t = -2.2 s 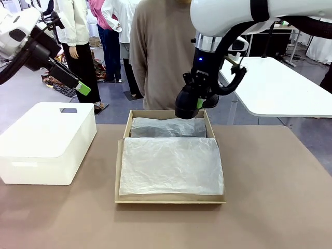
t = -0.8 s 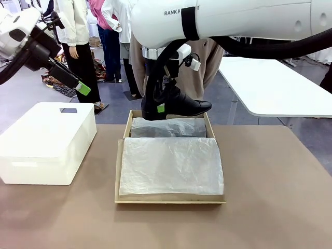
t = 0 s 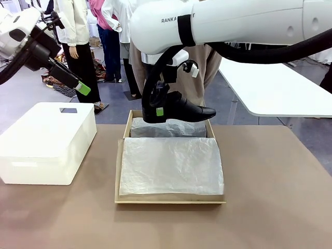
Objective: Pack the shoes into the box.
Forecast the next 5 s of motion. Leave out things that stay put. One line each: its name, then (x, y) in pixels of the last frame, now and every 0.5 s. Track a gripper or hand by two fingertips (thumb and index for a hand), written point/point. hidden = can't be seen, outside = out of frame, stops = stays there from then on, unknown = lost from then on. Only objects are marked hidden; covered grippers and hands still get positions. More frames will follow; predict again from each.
black leather shoe: (177, 109) (171, 114) (169, 119) (169, 123) (169, 127) (168, 130) (168, 134) (167, 141) stops
robot's right gripper: (161, 114)/(160, 113) (152, 119)/(152, 118) (149, 123)/(149, 123) (148, 127)/(149, 126) (149, 131)/(149, 131) (149, 134)/(149, 133) (149, 134)/(149, 131) (148, 126)/(150, 118) (148, 124)/(151, 112) (148, 124)/(150, 113) (172, 112)/(161, 101)

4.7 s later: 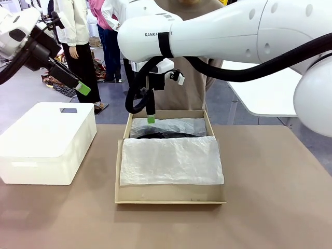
white tissue paper sheet: (172, 161) (172, 161) (172, 161) (172, 161) (172, 161) (172, 161) (172, 161) (172, 161) (171, 160) (171, 159) (169, 118)
hand on the left: outside outside outside (150, 109)/(146, 115) (154, 116)/(150, 124) (161, 125)/(155, 136) (164, 130)/(158, 136) (161, 137)/(157, 142) (165, 125)/(160, 130) (163, 159)/(161, 178) (166, 104)/(169, 106)
hand on the right: outside outside outside (209, 126)/(212, 131) (209, 126)/(211, 131) (208, 125)/(211, 131) (208, 125)/(211, 130) (208, 124)/(211, 130) (207, 122)/(209, 128) (204, 117)/(206, 124) outside
robot's right gripper: (152, 122)/(151, 110) (187, 107)/(171, 98) (210, 101)/(186, 98) (211, 104)/(186, 100) (213, 102)/(188, 99) (229, 93)/(206, 97) (235, 93)/(222, 102) (239, 96)/(229, 107) (238, 96)/(229, 107) (244, 99)/(244, 112) (245, 100)/(253, 115)

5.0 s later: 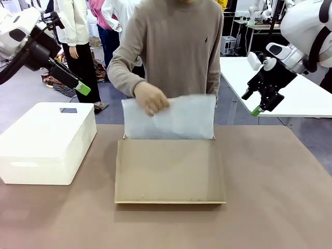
white tissue paper sheet: (169, 118) (172, 124) (170, 127) stops
hand on the left: (166, 104)/(169, 106) (167, 113)/(169, 118) (161, 117)/(159, 122) (157, 117)/(152, 122) (162, 98)/(158, 105) (158, 106)/(154, 111) (151, 111)/(147, 116) outside outside outside outside
hand on the right: outside (181, 88)/(183, 96) (176, 94)/(182, 110) (174, 99)/(182, 120) (185, 97)/(189, 110) (205, 114)/(209, 120) (214, 123)/(217, 127) outside outside outside outside
robot's right gripper: (245, 100)/(253, 115) (245, 102)/(254, 115) (246, 108)/(250, 113) (247, 112)/(247, 112) (248, 112)/(248, 112) (247, 113)/(247, 114) (243, 125)/(243, 125) (235, 133)/(235, 133) (233, 136)/(233, 136) (233, 137)/(233, 137) (231, 148)/(231, 148)

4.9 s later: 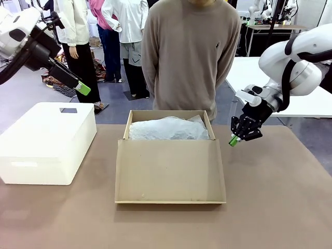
cardboard shoebox lid: (170, 171) (170, 171) (170, 171) (170, 171) (170, 171) (170, 171) (170, 171) (170, 168) (171, 166) (170, 150) (170, 132)
robot's right gripper: (231, 145)/(231, 146) (225, 152)/(225, 152) (224, 160)/(224, 160) (222, 164)/(222, 164) (220, 168)/(220, 168) (217, 171)/(217, 171) (216, 174)/(216, 174) (217, 173)/(218, 173) (218, 165)/(218, 165) (220, 154)/(221, 154) (220, 138)/(221, 138)

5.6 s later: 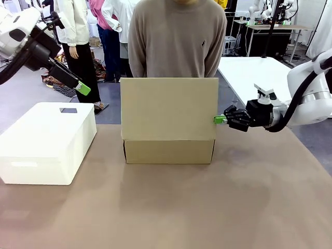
cardboard shoebox lid: (169, 109) (169, 123) stops
robot's left gripper: (88, 92)/(81, 83) (88, 92)/(81, 83) (88, 92)/(81, 83) (88, 92)/(81, 83) (88, 92)/(81, 83) (88, 92)/(81, 83) (88, 92)/(81, 83) (89, 92)/(81, 83) (98, 94)/(92, 89) (107, 97)/(105, 96) (110, 99)/(109, 99)
robot's right gripper: (215, 121)/(215, 121) (209, 114)/(209, 114) (208, 111)/(208, 111) (208, 112)/(208, 112) (211, 107)/(211, 107) (216, 102)/(216, 102) (222, 107)/(220, 110) (230, 110)/(224, 116) (238, 107)/(229, 116) (241, 111)/(232, 121) (241, 112)/(232, 122)

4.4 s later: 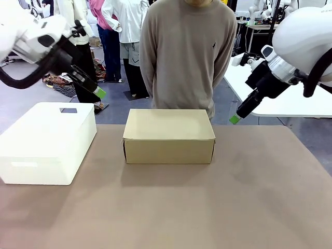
robot's left gripper: (104, 95)/(102, 93) (110, 99)/(110, 99) (110, 98)/(110, 98) (130, 102)/(130, 102) (146, 103)/(146, 103) (154, 106)/(154, 106) (160, 105)/(160, 105) (165, 104)/(165, 103) (165, 109)/(164, 109) (163, 116)/(163, 116) (163, 112)/(163, 112)
robot's right gripper: (241, 111)/(232, 121) (241, 112)/(232, 122) (241, 112)/(232, 122) (250, 100)/(238, 111) (254, 95)/(241, 107) (256, 92)/(242, 104) stops

